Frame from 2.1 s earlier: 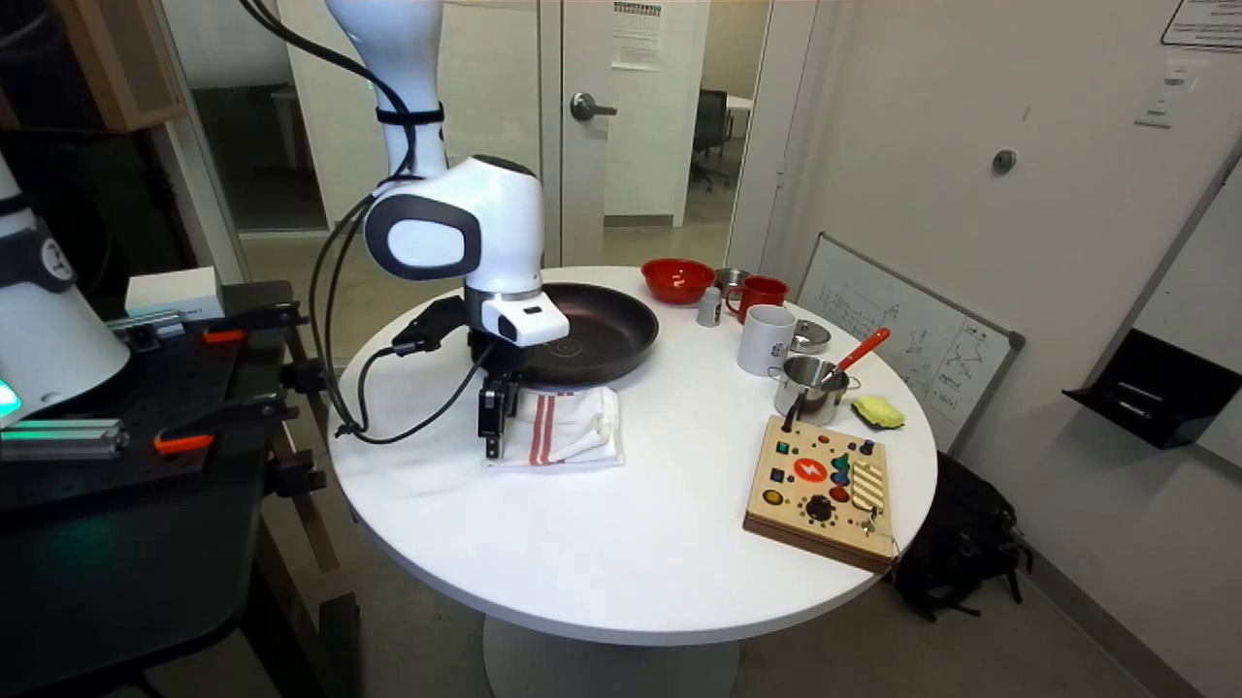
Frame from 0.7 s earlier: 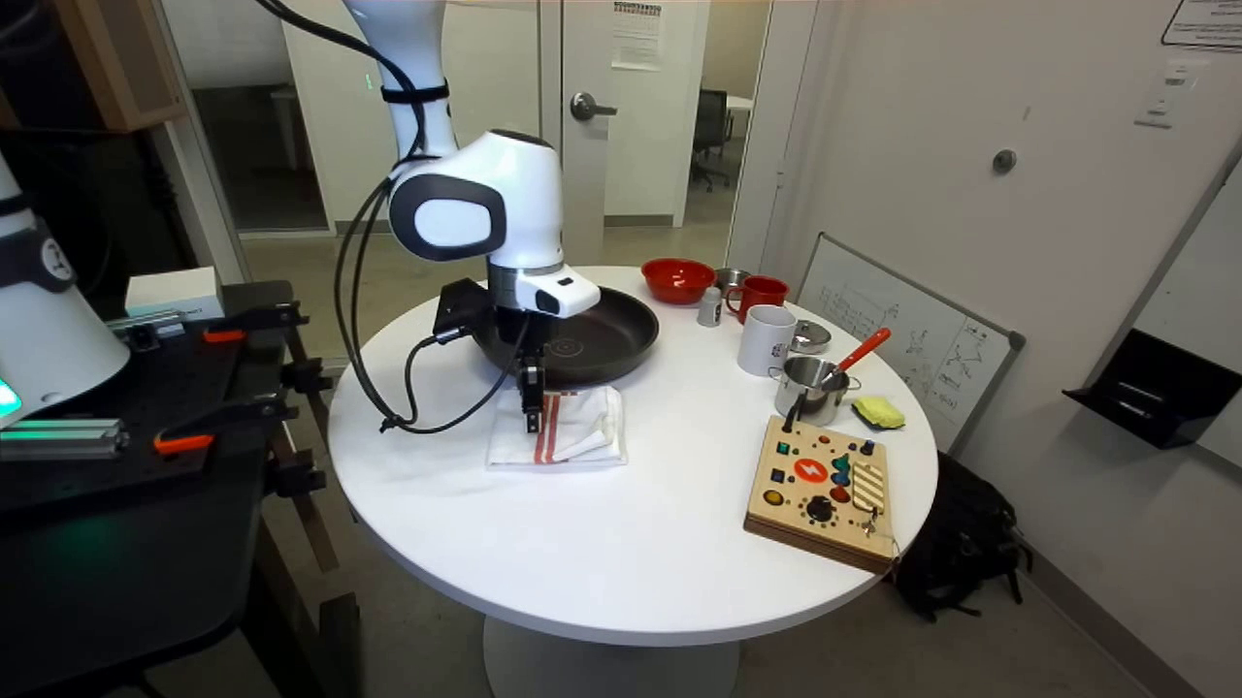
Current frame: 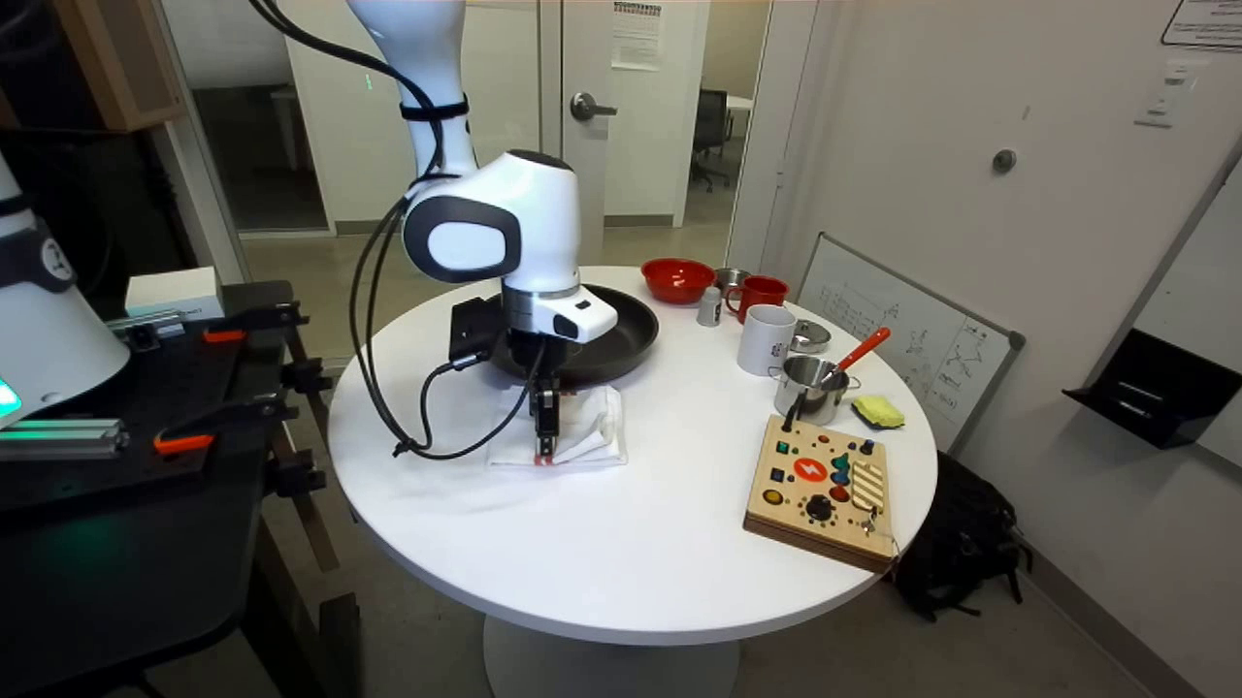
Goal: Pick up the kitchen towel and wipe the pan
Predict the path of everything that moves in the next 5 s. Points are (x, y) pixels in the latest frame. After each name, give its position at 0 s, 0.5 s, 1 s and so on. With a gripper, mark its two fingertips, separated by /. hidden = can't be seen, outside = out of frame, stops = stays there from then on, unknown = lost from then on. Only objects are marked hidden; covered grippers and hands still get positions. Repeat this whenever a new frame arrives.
white towel with red stripes: (559, 427) (559, 428) (560, 425) (565, 422) (570, 418) (579, 409) (590, 395) (601, 381) (608, 368) (615, 356) (618, 347)
gripper: (548, 453)/(539, 416) (551, 458)/(542, 419) (550, 459)/(544, 434) (546, 457)/(545, 453) (553, 451)/(553, 450) (575, 410)/(575, 409) (575, 386)/(575, 385) (594, 367)/(594, 366) (604, 340)/(604, 340) (620, 307)/(620, 307) (638, 259)/(638, 259)

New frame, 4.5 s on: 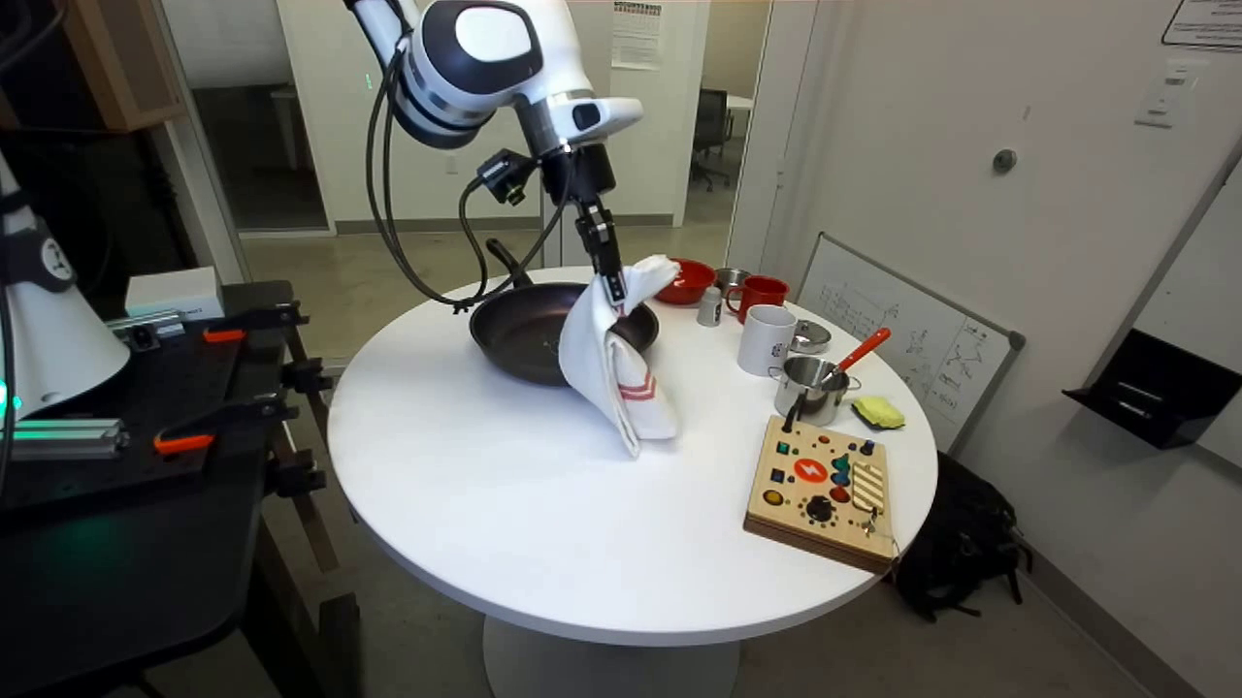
white towel with red stripes: (615, 355) (618, 346) (622, 337) (622, 321) (612, 310) (590, 314) (572, 326) (566, 339) (565, 338) (568, 346) (571, 361)
gripper: (622, 303)/(621, 303) (638, 256)/(638, 256) (637, 228)/(637, 228) (624, 201)/(623, 201) (585, 161)/(585, 161) (502, 134)/(502, 134) (466, 197)/(466, 197) (458, 215)/(458, 215) (461, 214)/(461, 214) (463, 218)/(462, 216) (478, 197)/(465, 188)

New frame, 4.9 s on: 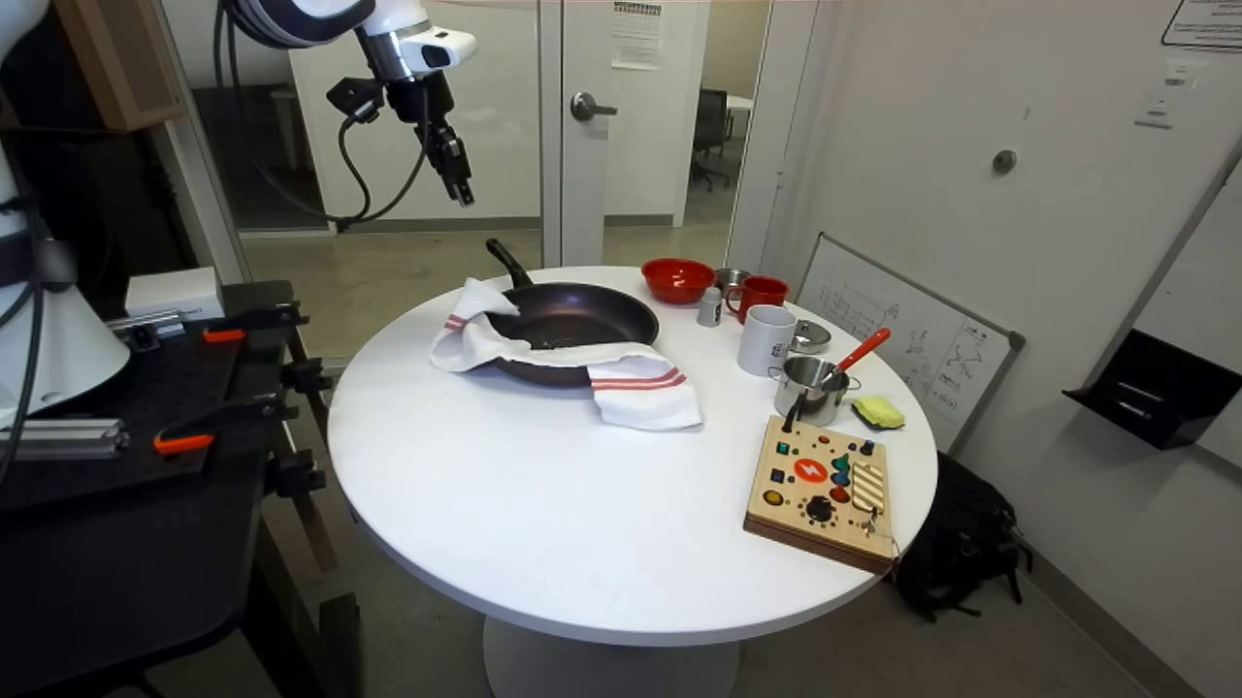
gripper: (472, 204)/(461, 197) (491, 189)/(472, 177) (491, 190)/(472, 179) (506, 205)/(486, 194) (509, 223)/(483, 211) (518, 259)/(492, 246) (518, 283)/(493, 269) (557, 334)/(525, 323) (585, 356)/(552, 347) (583, 366)/(564, 359) (570, 368)/(568, 367)

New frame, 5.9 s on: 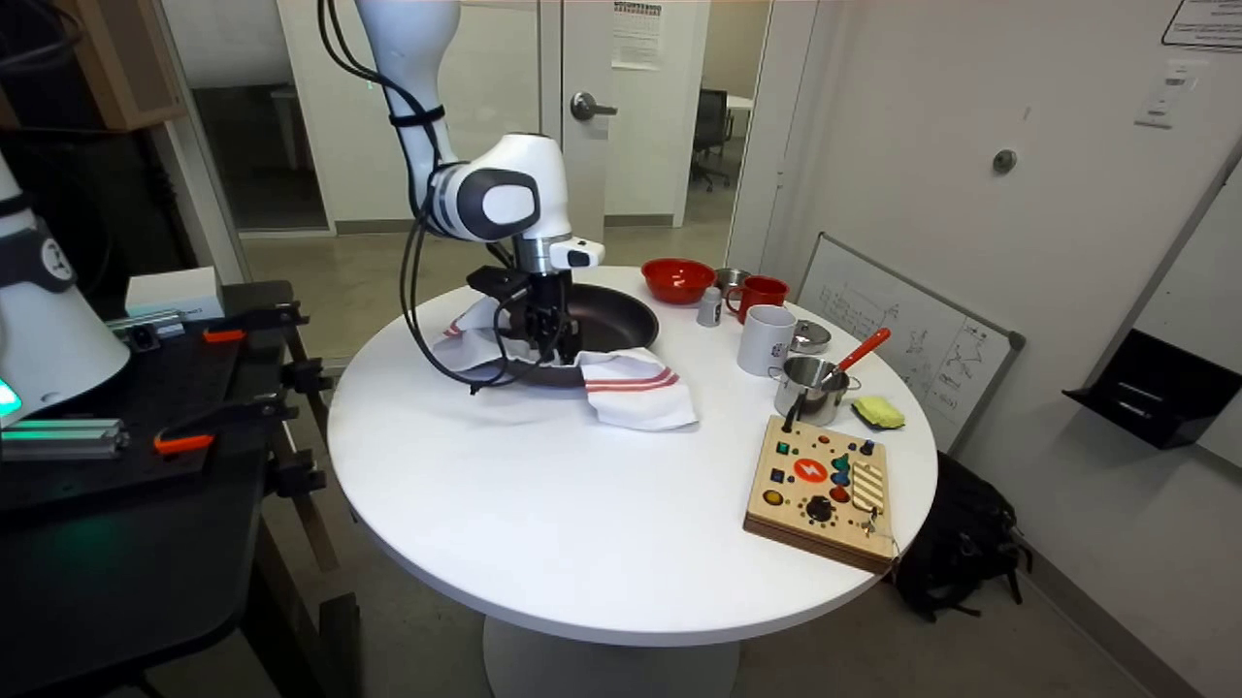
gripper: (570, 377)/(551, 367) (562, 384)/(534, 370) (543, 385)/(532, 378) (541, 378)/(541, 378) (566, 368)/(566, 368) (601, 356)/(601, 356) (618, 339)/(608, 334) (622, 321)/(608, 318) (612, 329)/(613, 331) (617, 333)/(633, 333) (628, 346)/(648, 342)

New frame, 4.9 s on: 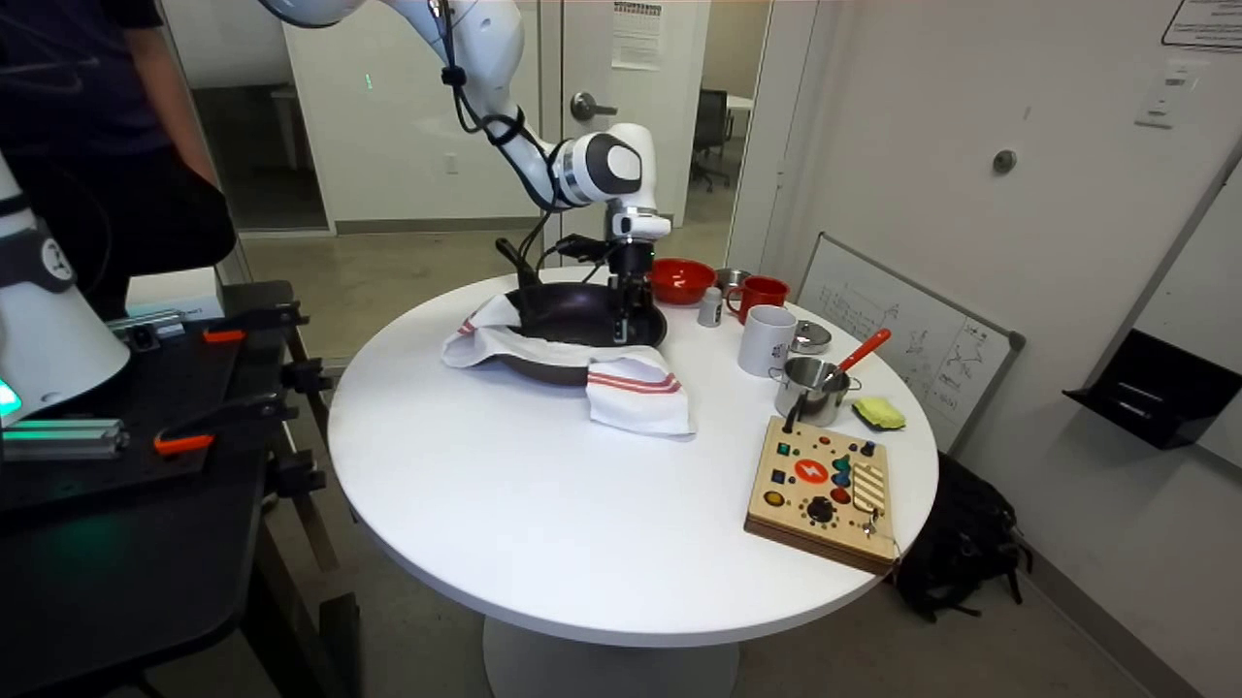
white towel with red stripes: (574, 364) (577, 364) (580, 363) (582, 363) (582, 363) (582, 363) (582, 362) (591, 355) (603, 339) (598, 326) (586, 318)
gripper: (624, 342)/(643, 339) (634, 350)/(654, 343) (634, 325)/(655, 320) (621, 322)/(647, 321) (616, 351)/(640, 346) (621, 359)/(640, 353) (630, 358)/(634, 356) (641, 349)/(642, 348) (651, 321)/(651, 320) (629, 303)/(629, 301) (612, 318)/(612, 316)

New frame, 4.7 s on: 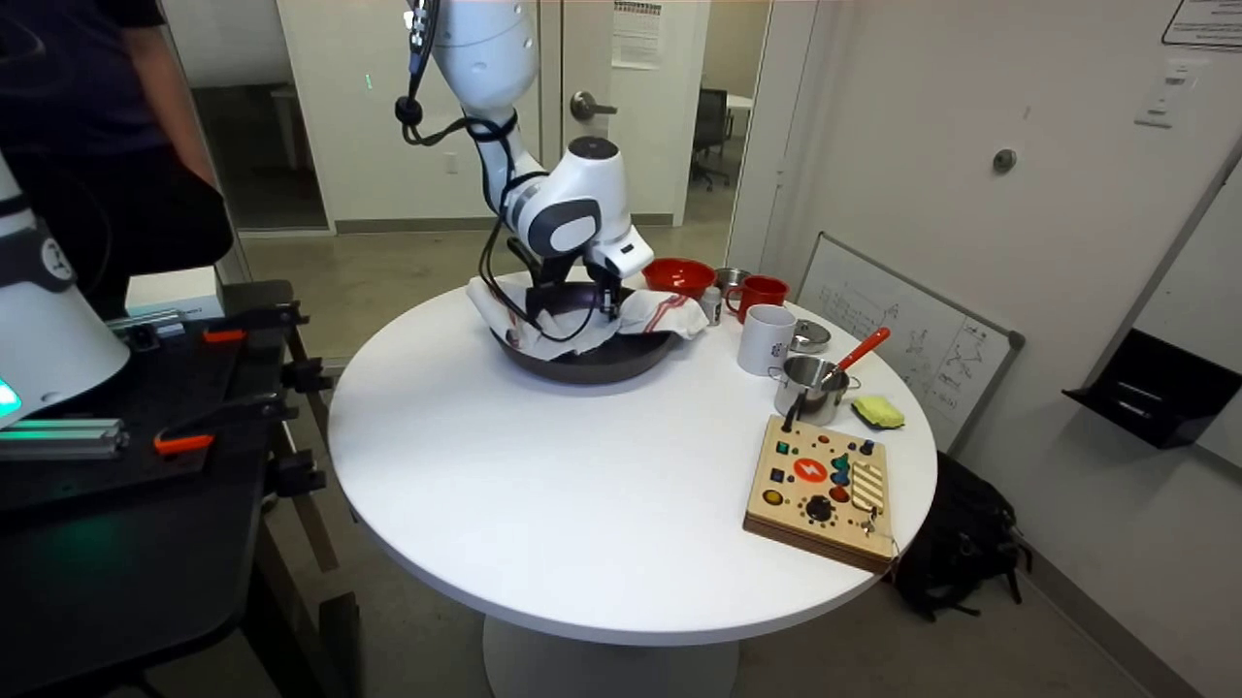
white towel with red stripes: (590, 322) (582, 315) (577, 314) (576, 322) (574, 326) (580, 332) (582, 334) (586, 336) (590, 339) (588, 343) (578, 350)
gripper: (616, 319)/(616, 317) (604, 310)/(604, 309) (586, 312)/(585, 311) (590, 321)/(589, 320) (595, 328)/(594, 326) (611, 335)/(610, 334) (629, 340)/(629, 339) (638, 348)/(638, 347) (635, 356)/(635, 355) (614, 372)/(613, 371) (587, 377)/(586, 376)

